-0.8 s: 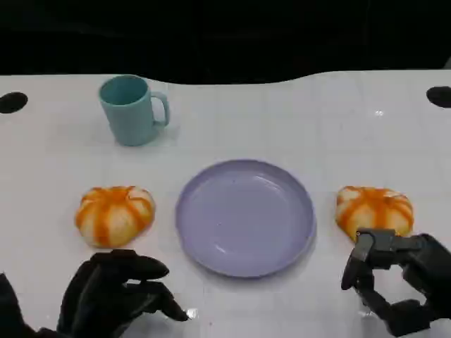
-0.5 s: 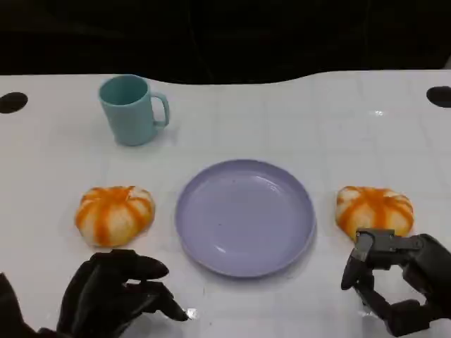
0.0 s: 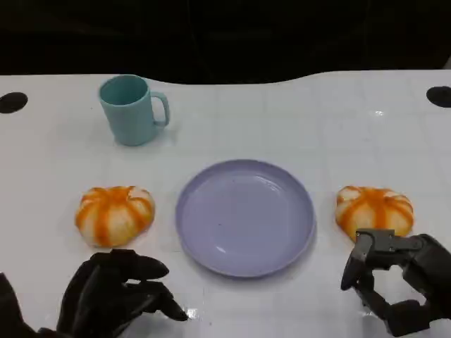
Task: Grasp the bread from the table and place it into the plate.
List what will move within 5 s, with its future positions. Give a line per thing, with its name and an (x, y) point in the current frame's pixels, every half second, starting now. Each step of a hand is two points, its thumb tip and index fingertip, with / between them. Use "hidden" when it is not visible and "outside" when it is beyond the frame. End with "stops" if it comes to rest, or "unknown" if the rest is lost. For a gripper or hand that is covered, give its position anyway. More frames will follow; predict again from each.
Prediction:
orange-striped bread bun: (374, 216) (374, 216) (374, 216) (374, 216) (374, 216) (374, 216) (374, 216) (370, 213) (365, 208) (364, 201) (357, 181)
right robot hand: (354, 284)/(343, 288) (353, 274)/(336, 263) (351, 263)/(329, 237) (362, 262)/(335, 207) (378, 265)/(345, 191) (379, 261)/(337, 189) (374, 256)/(330, 191) (366, 250)/(325, 196) (358, 242)/(321, 202) (355, 237)/(326, 207) (346, 217)/(325, 191)

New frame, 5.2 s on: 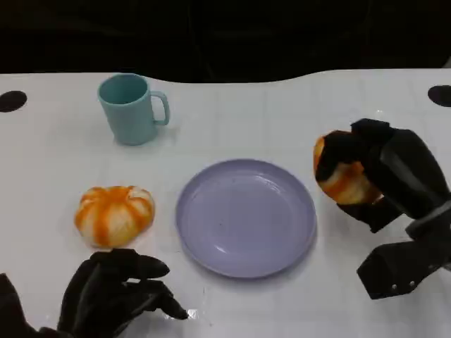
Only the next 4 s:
orange-striped bread bun: (350, 170) (289, 183) (259, 209) (250, 206) (230, 233) stops
right robot hand: (338, 204)/(319, 180) (283, 219)/(263, 195) (255, 244)/(234, 221) (251, 244)/(212, 195) (248, 239)/(211, 175) (283, 252)/(251, 208) (319, 265)/(290, 242) (349, 279)/(327, 275) (366, 292)/(354, 301)

